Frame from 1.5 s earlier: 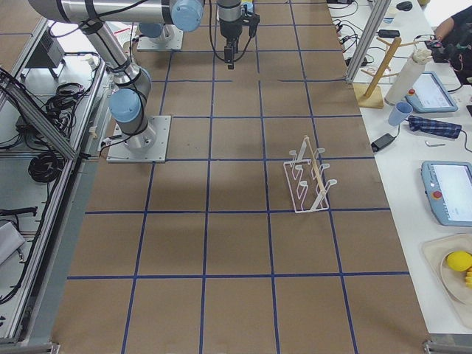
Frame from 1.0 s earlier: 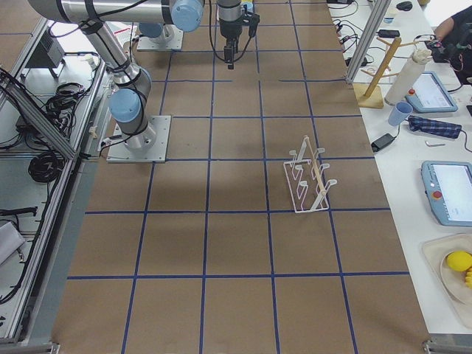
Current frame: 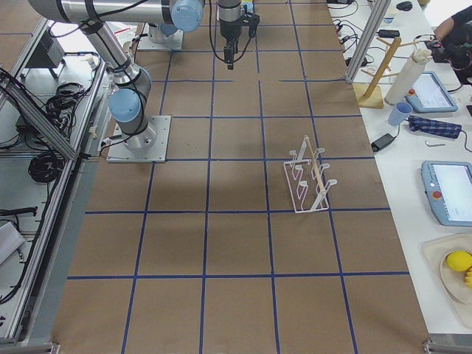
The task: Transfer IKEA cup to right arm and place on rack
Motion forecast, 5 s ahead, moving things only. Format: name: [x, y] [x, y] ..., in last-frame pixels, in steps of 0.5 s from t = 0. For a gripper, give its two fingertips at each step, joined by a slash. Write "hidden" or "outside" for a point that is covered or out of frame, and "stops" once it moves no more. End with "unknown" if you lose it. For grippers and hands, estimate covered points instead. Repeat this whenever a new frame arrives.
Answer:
robot's right gripper: [235, 55]/[231, 69] [235, 55]/[231, 69] [236, 53]/[231, 68] [236, 49]/[232, 64] [236, 27]/[234, 46] outside/[238, 21] outside/[238, 5] outside outside outside outside

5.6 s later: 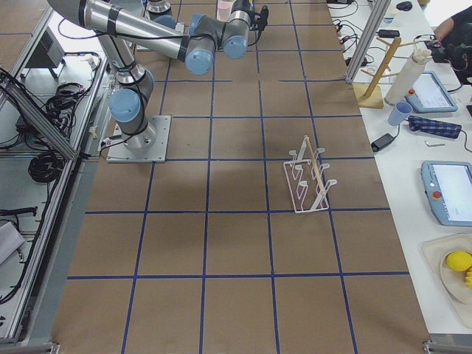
robot's right gripper: outside outside/[246, 0] outside/[247, 3] outside/[246, 2] outside outside outside outside outside outside [259, 7]/[254, 24]

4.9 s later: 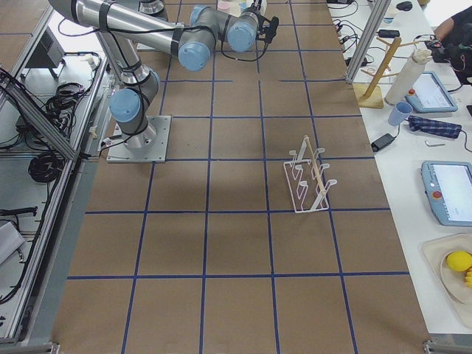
white IKEA cup: [257, 6] [252, 44] [253, 77] [261, 102] [273, 121] [285, 140] [291, 146] [291, 151] [290, 156] stops
robot's left gripper: outside [252, 1]/outside outside outside outside stops
robot's right gripper: [260, 2]/[254, 19] [256, 33]/[252, 49] [253, 66]/[253, 79] [263, 95]/[264, 108] [275, 119]/[279, 132] [286, 130]/[290, 143] [290, 137]/[294, 149] [291, 142]/[296, 155] [290, 147]/[294, 160] [290, 150]/[293, 163] [289, 146]/[294, 164]

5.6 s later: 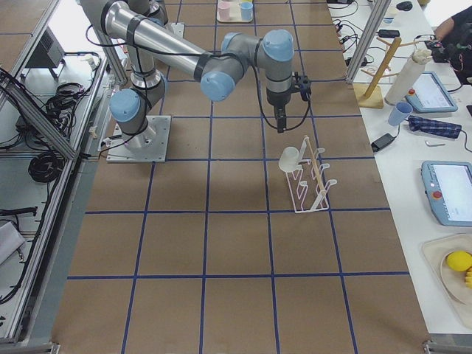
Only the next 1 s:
robot's right gripper: [278, 115]/[281, 133] [260, 71]/[260, 89] [243, 49]/[243, 65]

